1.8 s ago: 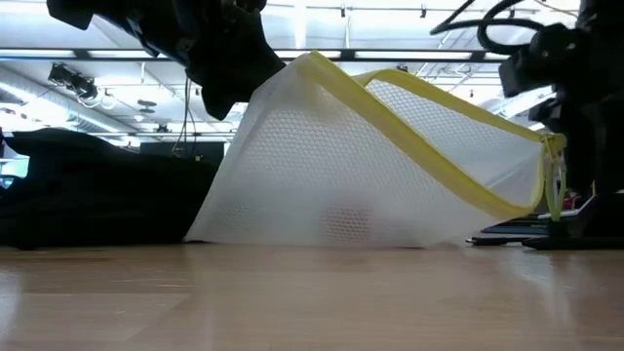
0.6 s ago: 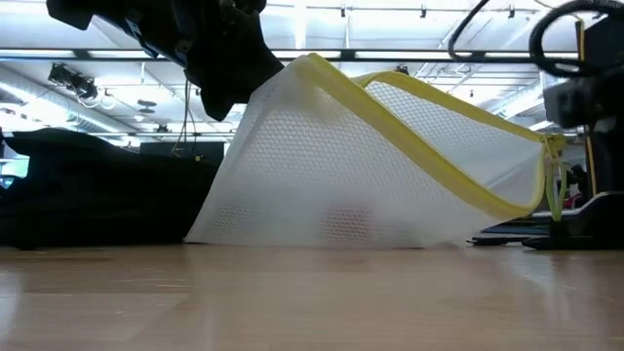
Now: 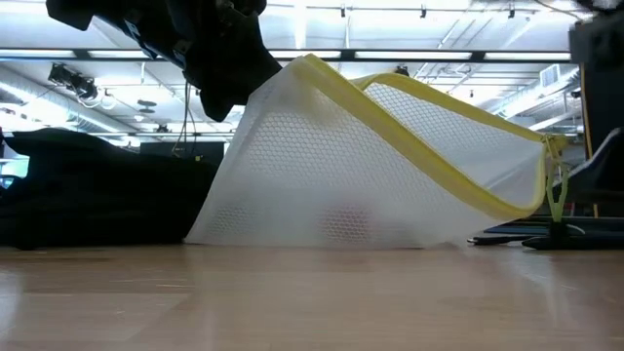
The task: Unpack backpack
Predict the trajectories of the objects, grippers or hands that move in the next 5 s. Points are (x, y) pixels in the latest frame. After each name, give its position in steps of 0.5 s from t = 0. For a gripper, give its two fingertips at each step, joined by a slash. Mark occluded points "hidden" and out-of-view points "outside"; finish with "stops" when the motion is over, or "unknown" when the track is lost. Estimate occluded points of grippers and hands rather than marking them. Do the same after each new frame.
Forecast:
white mesh pouch with yellow zipper: (371, 163) (371, 163) (371, 162) (370, 159) (348, 155) (330, 155) stops
flat black case: (616, 178) (600, 98) (509, 82) (442, 105) (413, 150) (408, 184) (408, 202) stops
robot's left gripper: (307, 106)/(307, 106) (307, 105)/(307, 105) (308, 103)/(308, 103) (312, 95)/(312, 95) (321, 77)/(321, 77) (321, 74)/(321, 74) (317, 82)/(317, 82) stops
robot's right gripper: outside outside outside (452, 78)/(452, 78) (402, 105)/(402, 105) (389, 168)/(387, 166) (443, 84)/(423, 79) outside outside/(622, 177) outside outside

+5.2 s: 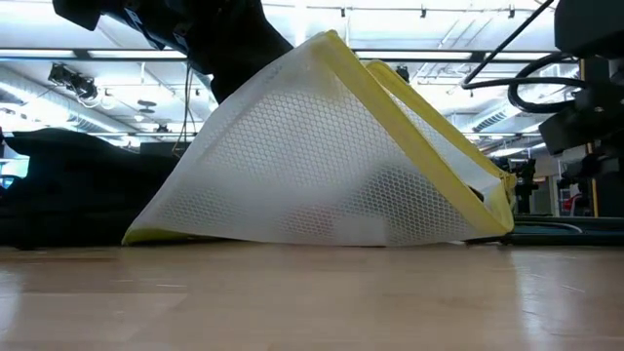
black marker pen: (569, 240) (570, 183) (501, 169) (431, 154) (363, 183) hidden hidden hidden hidden hidden hidden
robot's right gripper: outside outside (592, 122)/(589, 123) (492, 173)/(491, 173) (422, 146)/(422, 147) outside/(591, 153) outside outside outside outside outside

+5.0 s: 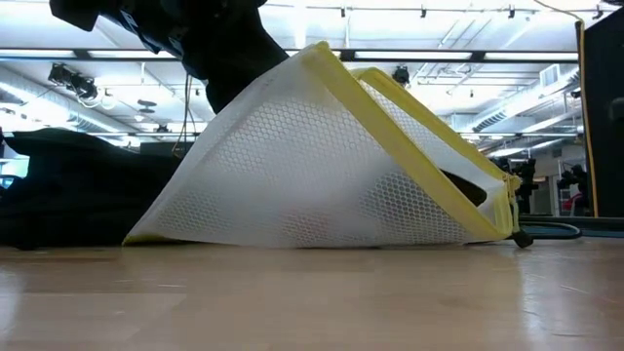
white mesh pouch with yellow zipper: (327, 161) (327, 161) (327, 161) (327, 161) (327, 161) (327, 158) (326, 154) (316, 156) (306, 159) (302, 166) (302, 168)
flat black case: (412, 201) (412, 201) (412, 201) (412, 201) (412, 201) (414, 203) (414, 205) (401, 206) (388, 207) hidden hidden
pink playing card box: hidden hidden hidden hidden (600, 107) (526, 82) (425, 57) (406, 100) (386, 143) (404, 213) (404, 220)
robot's left gripper: (312, 91)/(312, 91) (313, 91)/(313, 91) (313, 90)/(313, 90) (313, 90)/(313, 90) (313, 90)/(313, 90) (320, 73)/(320, 73) (327, 58)/(327, 58) (327, 58)/(327, 58) (328, 58)/(328, 58) (324, 65)/(324, 65) (322, 69)/(322, 69)
robot's right gripper: outside outside outside outside outside (575, 93)/(497, 133) (445, 74)/(398, 101) (457, 176)/(407, 186) (386, 165)/(364, 170) (405, 165)/(372, 176) (458, 106)/(424, 124)

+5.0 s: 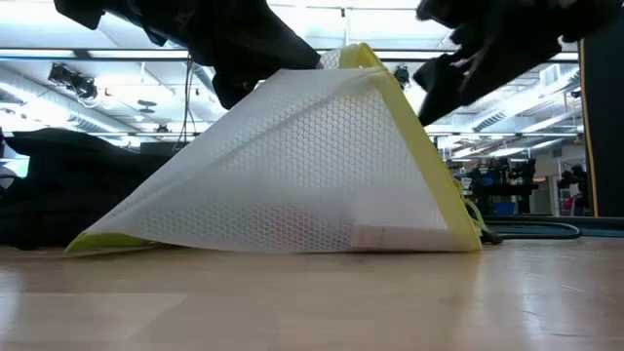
white mesh pouch with yellow zipper: (302, 168) (301, 170) (301, 170) (302, 171) (302, 173) (293, 173) (282, 178) (269, 188) (262, 191) (263, 190) (267, 185)
flat black case: hidden hidden hidden (382, 213) (385, 213) (378, 213) (364, 211) (344, 208) (332, 211) (330, 214) (333, 208)
pink playing card box: (404, 220) (403, 221) (403, 221) (392, 223) (384, 223) (358, 225) (331, 226) (303, 228) (275, 227) (260, 225) (261, 216)
robot's left gripper: (322, 69)/(322, 69) (320, 75)/(320, 75) (319, 75)/(319, 75) (320, 79)/(320, 78) (320, 68)/(319, 64) outside outside (460, 96)/(509, 68) (417, 170)/(455, 171) (425, 163)/(465, 161) (425, 165)/(459, 164)
robot's right gripper: (458, 106)/(424, 124) (474, 191)/(449, 178) (448, 209)/(432, 198) (466, 211)/(465, 211) (474, 215)/(474, 215) (483, 210)/(483, 210) (423, 162)/(423, 162) (420, 157)/(420, 157) (425, 149)/(425, 149) (429, 143)/(429, 143) (427, 139)/(427, 139)

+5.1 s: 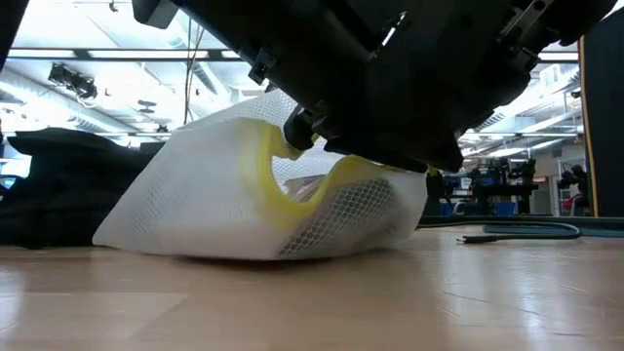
white mesh pouch with yellow zipper: (268, 183) (286, 182) (305, 181) (340, 183) (386, 187) (413, 198) (410, 215) (413, 216) (419, 223) stops
flat black case: (333, 207) (348, 209) (363, 212) (387, 210) (418, 205) (437, 203) hidden hidden hidden hidden hidden
pink playing card box: (261, 214) (264, 214) (267, 213) (301, 212) (357, 210) (390, 210) hidden hidden hidden hidden hidden
robot's left gripper: (428, 165)/(454, 164) (454, 180)/(454, 180) (460, 144)/(460, 144) (434, 109)/(434, 109) (326, 43)/(326, 43) (247, 80)/(247, 80) outside (176, 1)/(173, 1) (150, 51)/(149, 49) (137, 76)/(136, 74) (95, 115)/(75, 109)
robot's right gripper: (428, 139)/(428, 139) (476, 156)/(476, 156) (531, 204)/(531, 204) (530, 188)/(530, 188) (542, 186)/(542, 186) (551, 184)/(551, 184) (560, 188)/(555, 186) (554, 187)/(538, 184) (607, 185)/(572, 181) (569, 153)/(531, 156) (473, 34)/(441, 53)

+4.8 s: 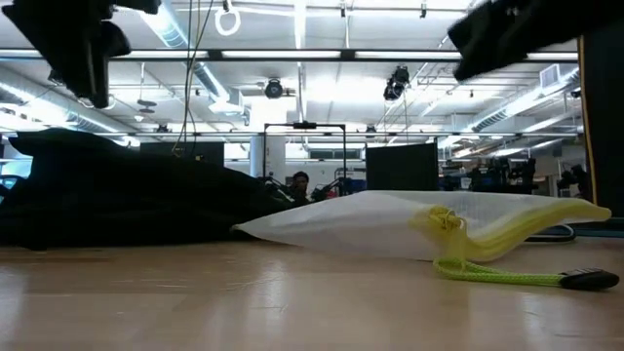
white mesh pouch with yellow zipper: (419, 223) (419, 223) (421, 223) (459, 224) (516, 225) (531, 225) (532, 225) (533, 225) (534, 226) (530, 220) (527, 198)
black backpack: (127, 193) (128, 194) (138, 196) (170, 191) (205, 172) (216, 155) stops
robot's left gripper: (104, 108)/(94, 103) (80, 145)/(54, 146) (105, 170)/(91, 172) (143, 191)/(141, 192) (232, 100)/(232, 100) (248, 54)/(248, 54) (244, 58)/(244, 58) (237, 63)/(237, 63) stops
robot's right gripper: (497, 64)/(463, 80) (447, 28)/(422, 49) (433, 31)/(413, 50) (429, 35)/(411, 52) (430, 37)/(412, 53) (551, 105)/(513, 113) outside outside outside/(524, 216) (548, 258)/(515, 234) (438, 129)/(438, 129)

